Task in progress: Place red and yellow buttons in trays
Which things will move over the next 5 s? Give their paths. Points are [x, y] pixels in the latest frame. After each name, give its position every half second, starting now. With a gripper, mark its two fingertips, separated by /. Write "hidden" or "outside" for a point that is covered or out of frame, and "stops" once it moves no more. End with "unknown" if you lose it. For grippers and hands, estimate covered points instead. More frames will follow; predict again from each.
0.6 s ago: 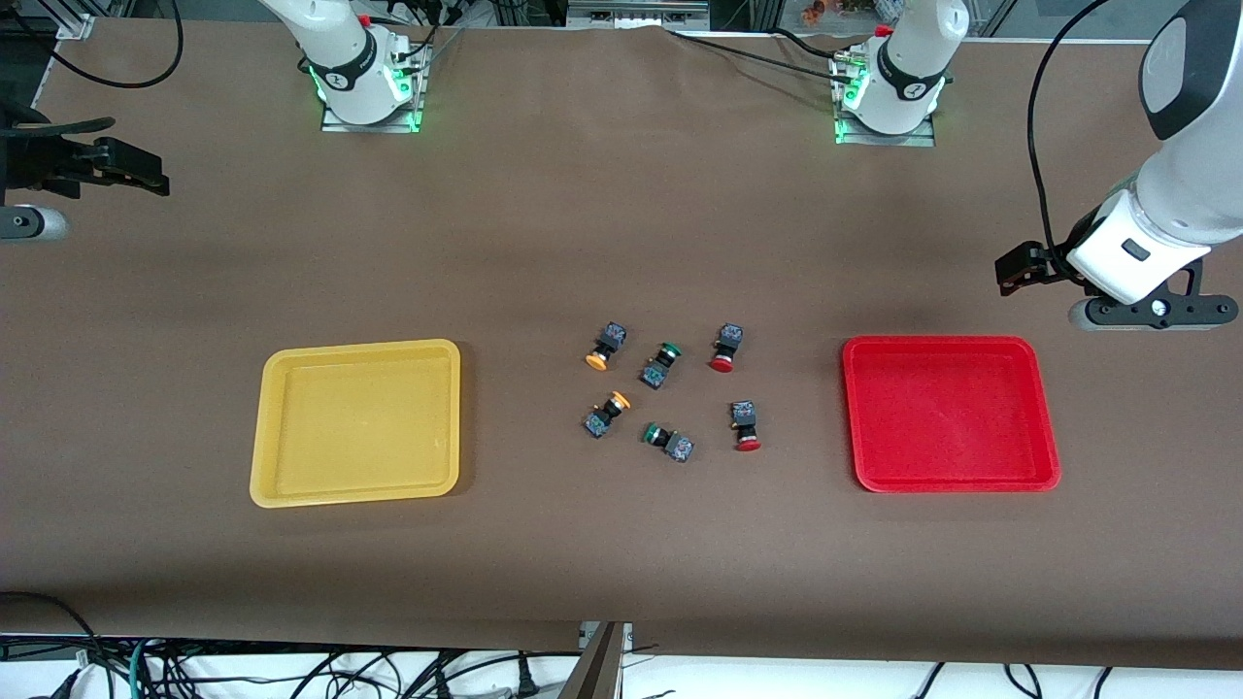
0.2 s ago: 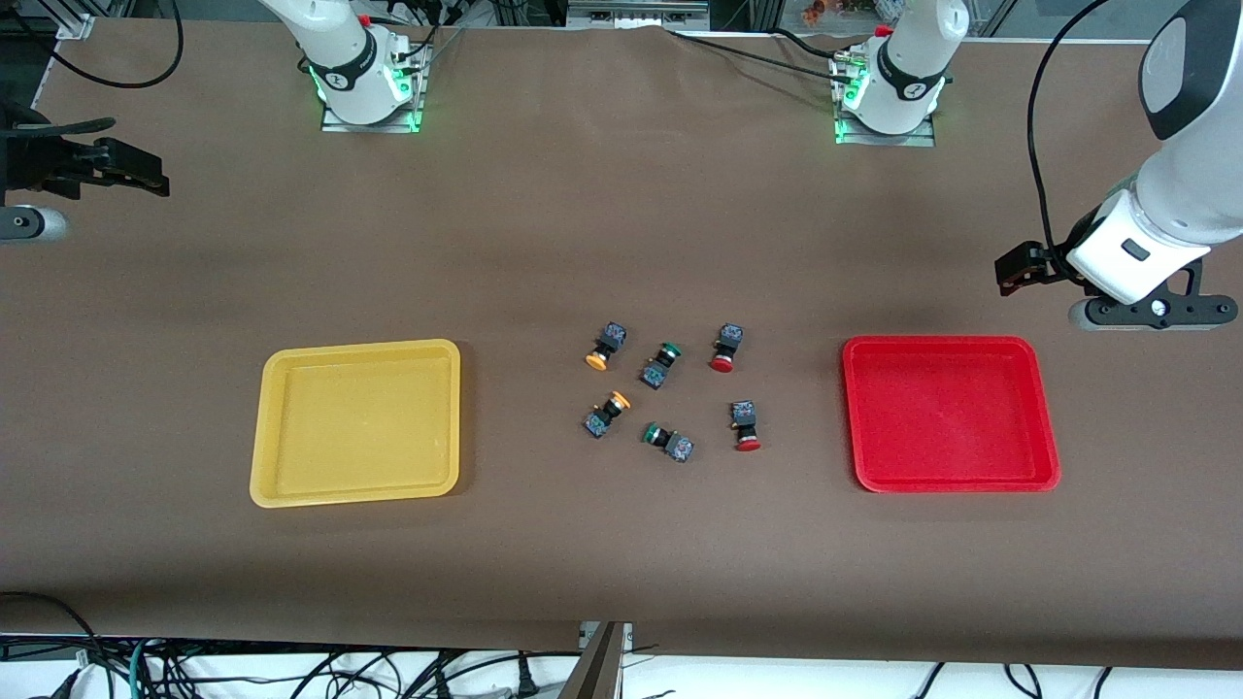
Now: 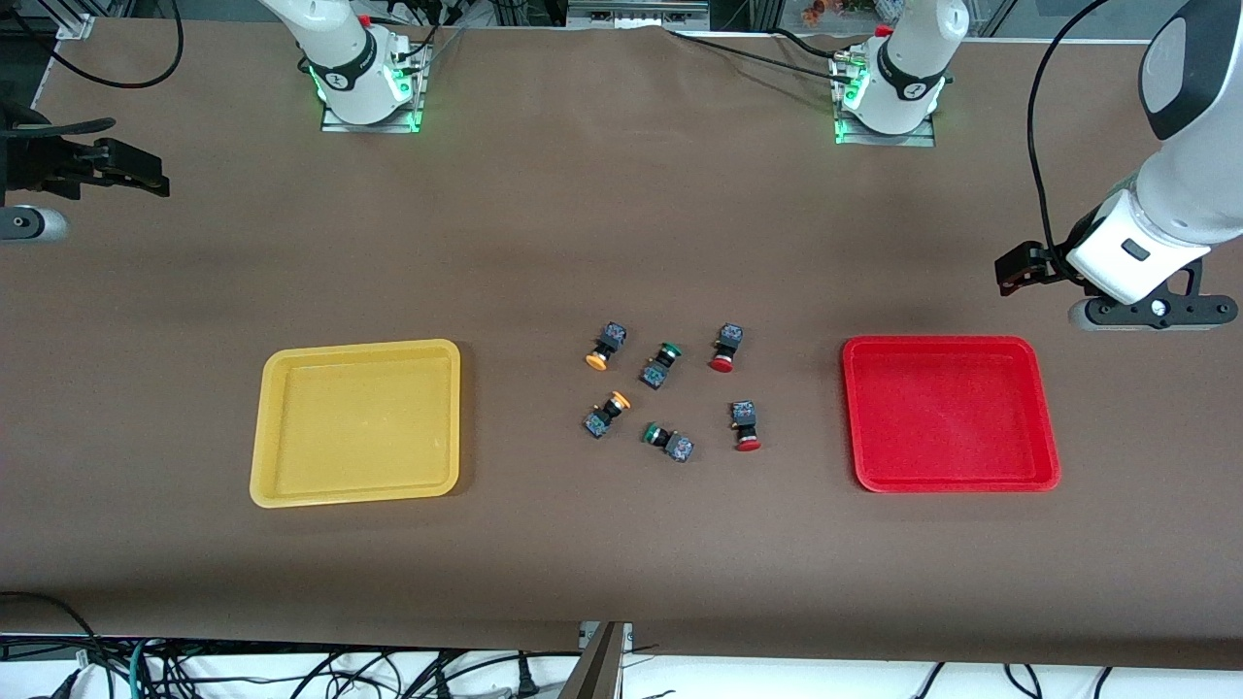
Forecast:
yellow button 1: [606, 414] [606, 414] [606, 414] [606, 414] [606, 414] [606, 414] [606, 414] [606, 414] [589, 406] [425, 411] [338, 407]
robot's left gripper: [1002, 289]/[1079, 288] [973, 294]/[1048, 296] [821, 352]/[882, 365] [730, 366]/[787, 369] [702, 343]/[754, 346] [699, 338]/[746, 342] [719, 346]/[742, 348] [826, 362]/[849, 372] [896, 382]/[913, 401] [876, 377]/[890, 396] [874, 372]/[899, 403]
robot's right gripper: [81, 192]/[163, 190] [115, 221]/[192, 217] [241, 300]/[308, 298] [399, 347]/[455, 360] [489, 360]/[538, 381] [532, 372]/[576, 396] [562, 394]/[601, 422] [579, 407]/[615, 432] [576, 416]/[595, 427] [410, 426]/[435, 430] [323, 418]/[346, 416]

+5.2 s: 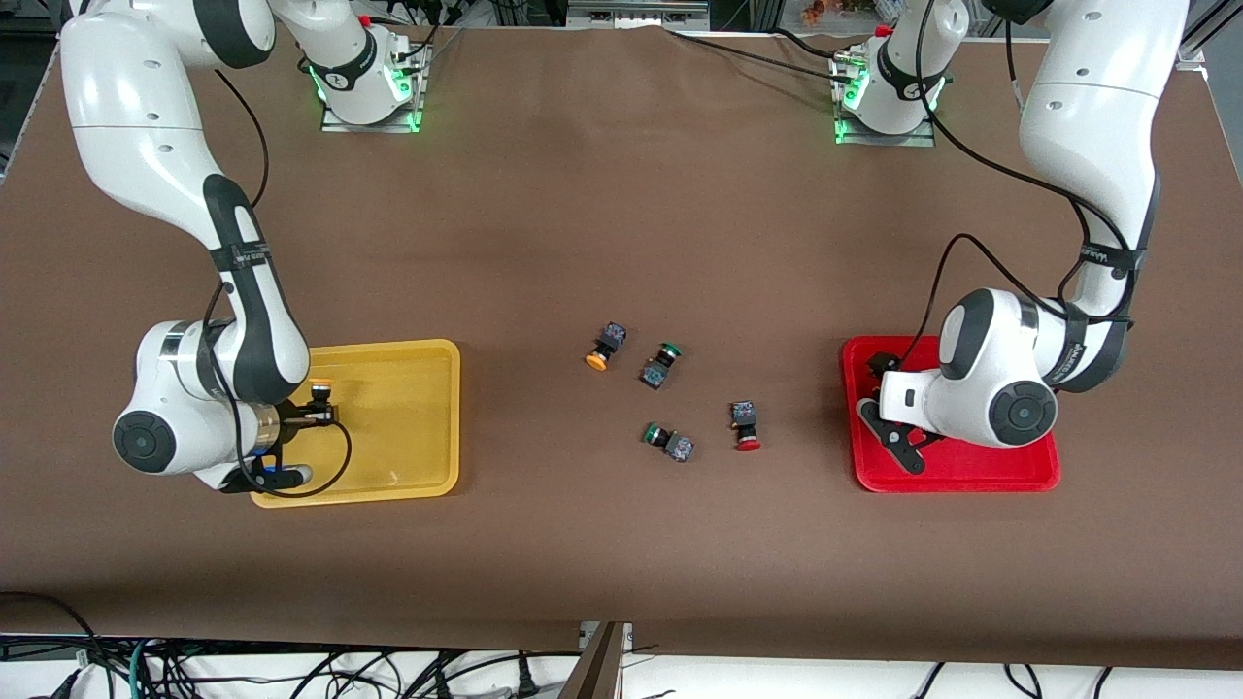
yellow button 2: [606, 346] [606, 346] [606, 346] [606, 346] [601, 349] [579, 367] [486, 379] [401, 382] [381, 382] stops
red button 2: [744, 425] [744, 425] [744, 425] [744, 425] [744, 425] hidden hidden hidden hidden [944, 406] [944, 406]
robot's left gripper: [872, 372]/[905, 413] [777, 402]/[820, 437] [738, 424]/[787, 441] [722, 412]/[769, 424] [737, 421]/[758, 426] [804, 410]/[825, 417] [916, 406]/[935, 422] [934, 393]/[955, 416] [944, 396]/[986, 436] [901, 344]/[962, 369] [1021, 281]/[1107, 293]
robot's right gripper: [310, 415]/[333, 413] [287, 419]/[330, 412] [409, 385]/[462, 394] [549, 344]/[595, 367] [591, 321]/[635, 342] [599, 333]/[618, 343] [476, 365]/[498, 372] [385, 362]/[407, 365] [348, 369]/[388, 372] [233, 323]/[295, 321] [147, 239]/[219, 233]

